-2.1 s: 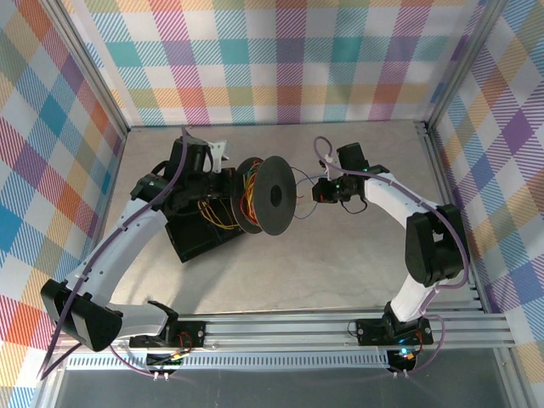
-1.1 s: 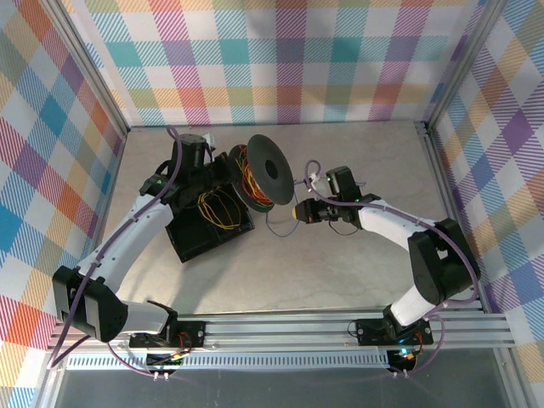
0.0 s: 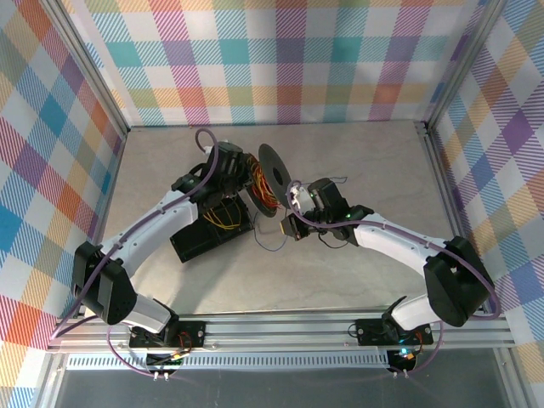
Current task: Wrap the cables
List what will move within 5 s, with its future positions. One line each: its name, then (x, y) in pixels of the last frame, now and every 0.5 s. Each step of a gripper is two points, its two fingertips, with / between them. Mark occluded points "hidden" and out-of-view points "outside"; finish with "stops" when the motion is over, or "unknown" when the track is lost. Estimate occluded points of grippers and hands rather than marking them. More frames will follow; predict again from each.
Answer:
black cable spool: (267, 180) (252, 163) (251, 154) (252, 147) (253, 145) (253, 145) (253, 145) (253, 145) (253, 145) (248, 142) (271, 164)
thin blue cable: (284, 209) (275, 189) (282, 186) (283, 185) (284, 188) (285, 192) (289, 187) (289, 189) (288, 188) (280, 187) (311, 197)
robot's left gripper: (245, 171)/(245, 170) (227, 156)/(228, 156) (224, 147)/(224, 147) (222, 139)/(223, 139) (223, 139)/(223, 139) (223, 139)/(223, 139) (223, 139)/(223, 139) (223, 139)/(223, 139) (223, 139)/(223, 139) (218, 138)/(219, 137) (244, 147)/(245, 147)
robot's right gripper: (282, 224)/(283, 224) (279, 229)/(296, 217) (299, 231)/(316, 219) (294, 222)/(309, 207) (279, 225)/(292, 210) (272, 218)/(284, 204) (273, 227)/(284, 212) (271, 223)/(281, 209) (271, 217)/(276, 209) (274, 218)/(274, 218) (285, 223)/(285, 223)

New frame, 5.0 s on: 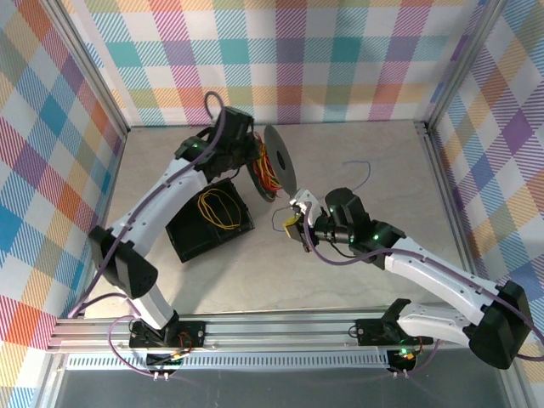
black cable spool: (271, 164) (280, 173) (282, 187) (286, 197) (282, 202) (272, 206) (267, 193) (264, 179) stops
thin blue cable: (311, 197) (298, 174) (273, 186) (275, 204) (279, 217) (273, 225) (272, 215) (271, 204) stops
robot's left gripper: (245, 147)/(246, 147) (267, 149)/(268, 149) (277, 157)/(278, 158) (283, 170)/(283, 170) (286, 174)/(286, 175) (268, 182)/(269, 183) (258, 163)/(259, 163) (249, 152)/(250, 153) stops
robot's right gripper: (286, 223)/(286, 222) (297, 212)/(297, 212) (306, 201)/(306, 201) (309, 184)/(309, 184) (318, 184)/(319, 183) (314, 192)/(326, 180) (313, 203)/(336, 196) (296, 245)/(312, 224) (287, 241)/(297, 225) (284, 236)/(289, 227) (283, 231)/(284, 231)

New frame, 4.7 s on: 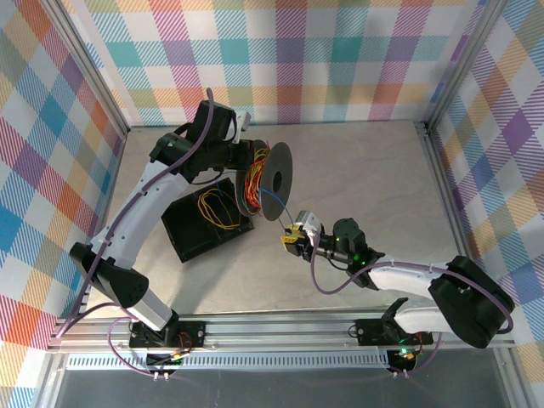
black cable spool: (264, 180) (261, 181) (259, 195) (266, 205) (264, 203) (261, 176) (257, 154) (261, 150) (263, 146) (258, 138) (258, 133)
thin blue cable: (271, 207) (275, 201) (287, 187) (305, 183) (301, 206) (278, 238) (264, 235) (254, 229) (264, 227) (277, 224) (267, 220)
robot's left gripper: (249, 154)/(249, 154) (248, 155)/(249, 155) (250, 173)/(251, 173) (256, 180)/(256, 180) (246, 176)/(247, 177) (236, 156)/(236, 156) (229, 145)/(229, 145) (235, 143)/(236, 143) (240, 143)/(240, 143) (230, 133)/(231, 132) (230, 129)/(230, 128)
robot's right gripper: (283, 234)/(287, 227) (284, 230)/(284, 230) (313, 177)/(313, 177) (339, 155)/(339, 155) (341, 176)/(341, 176) (307, 213)/(307, 213) (283, 216)/(283, 215) (270, 214)/(270, 214) (269, 216)/(275, 211) (281, 240)/(300, 227) (293, 236)/(312, 220)

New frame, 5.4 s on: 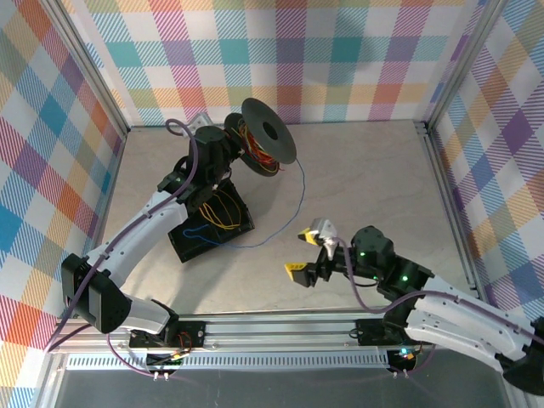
robot's right gripper: (286, 260)/(300, 234) (231, 265)/(239, 237) (214, 255)/(218, 237) (214, 253)/(216, 246) (215, 256)/(217, 245) (217, 250)/(218, 244) (222, 254)/(223, 254) (221, 260)/(223, 237) (220, 259)/(220, 237) (220, 250)/(220, 250) (219, 254)/(219, 243)

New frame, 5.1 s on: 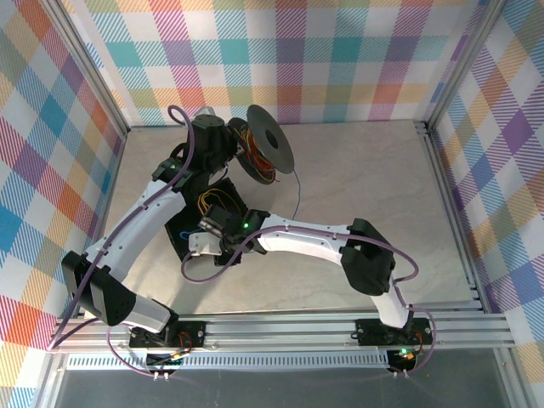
black cable spool: (261, 145) (261, 145) (265, 150) (270, 156) (275, 162) (299, 185) (308, 212) (294, 205) (276, 178) (263, 159) (266, 160)
thin blue cable: (261, 229) (260, 229) (270, 209) (281, 185) (293, 161) (311, 135) (323, 143) (347, 153) (341, 170) (319, 171) (307, 166)
robot's left gripper: (234, 135)/(235, 135) (234, 134)/(235, 134) (234, 134)/(235, 134) (238, 137)/(238, 137) (257, 148)/(258, 147) (282, 166)/(283, 166) (303, 196)/(304, 196) (278, 183)/(279, 183) (249, 167)/(250, 166) (234, 150)/(234, 150) (234, 150)/(234, 149)
robot's right gripper: (221, 255)/(220, 243) (226, 258)/(225, 242) (223, 255)/(223, 254) (228, 244)/(228, 242) (258, 154)/(258, 153) (295, 94)/(295, 95) (331, 96)/(331, 96) (368, 132)/(368, 133) (360, 161)/(360, 162) (321, 174)/(322, 174) (284, 187)/(285, 187)

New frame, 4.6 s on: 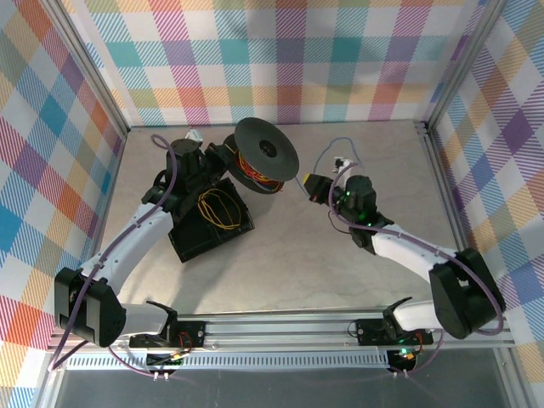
black cable spool: (261, 156) (267, 160) (274, 164) (278, 165) (278, 166) (284, 185) (288, 202) (288, 212) (273, 197) (269, 194) (269, 196)
thin blue cable: (314, 170) (305, 165) (296, 159) (288, 153) (289, 149) (295, 159) (295, 199) (289, 255) (282, 252) (283, 251) (286, 254)
robot's left gripper: (230, 149)/(230, 149) (237, 152)/(237, 152) (254, 153)/(254, 152) (260, 149)/(261, 149) (263, 147)/(264, 147) (270, 166)/(271, 166) (279, 181)/(280, 181) (281, 190)/(282, 190) (261, 173)/(262, 173) stops
robot's right gripper: (308, 174)/(308, 175) (277, 189)/(277, 188) (268, 181)/(269, 180) (276, 166)/(277, 165) (274, 169)/(275, 168) (275, 177)/(283, 172) (298, 165)/(309, 161) (301, 151)/(316, 149) (303, 213)/(316, 210) (296, 270)/(309, 263) (302, 273)/(310, 269)

